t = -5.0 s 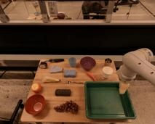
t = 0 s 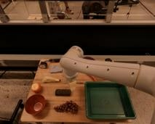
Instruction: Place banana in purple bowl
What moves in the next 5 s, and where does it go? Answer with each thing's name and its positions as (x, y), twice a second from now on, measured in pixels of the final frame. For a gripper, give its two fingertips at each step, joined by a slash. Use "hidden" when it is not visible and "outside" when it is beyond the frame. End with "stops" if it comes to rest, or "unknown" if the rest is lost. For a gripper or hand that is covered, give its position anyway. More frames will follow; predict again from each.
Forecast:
robot's right gripper: (72, 89)/(64, 74) (71, 88)/(63, 74) (66, 86)/(58, 72) (64, 85)/(56, 71) (65, 83)/(59, 73) (62, 84)/(55, 72) (64, 85)/(57, 72) (54, 87)/(47, 74) (51, 86)/(45, 72) (54, 84)/(48, 71) (52, 85)/(48, 71)

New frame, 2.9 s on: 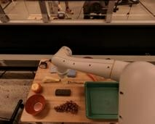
yellow banana: (51, 80) (51, 80) (51, 80) (51, 80) (51, 80) (51, 80) (52, 79) (56, 77) (59, 74) (63, 72) (67, 69)
robot's right gripper: (64, 84)/(57, 72) (56, 87)/(49, 74) (51, 87)/(44, 73) (54, 84)/(48, 71) (52, 85)/(48, 72) (53, 85)/(51, 71) (56, 86)/(54, 75) (55, 80)/(55, 76) (57, 75)/(56, 74) (63, 67)/(63, 66) (70, 62)/(70, 61)

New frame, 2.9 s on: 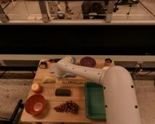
yellow banana: (51, 80) (55, 77) (59, 75) (62, 72) (66, 70) (70, 67) (74, 65) (77, 63) (81, 60) (84, 58) (86, 58)
robot's right gripper: (56, 86)/(54, 74) (55, 82)/(55, 76) (56, 76)/(56, 75) (62, 69)/(62, 68) (69, 63)/(69, 62) (73, 61)/(73, 60) (76, 60)/(76, 59) (81, 59)/(81, 58) (87, 59)/(87, 58) (89, 59)/(89, 58) (90, 59)/(90, 58)

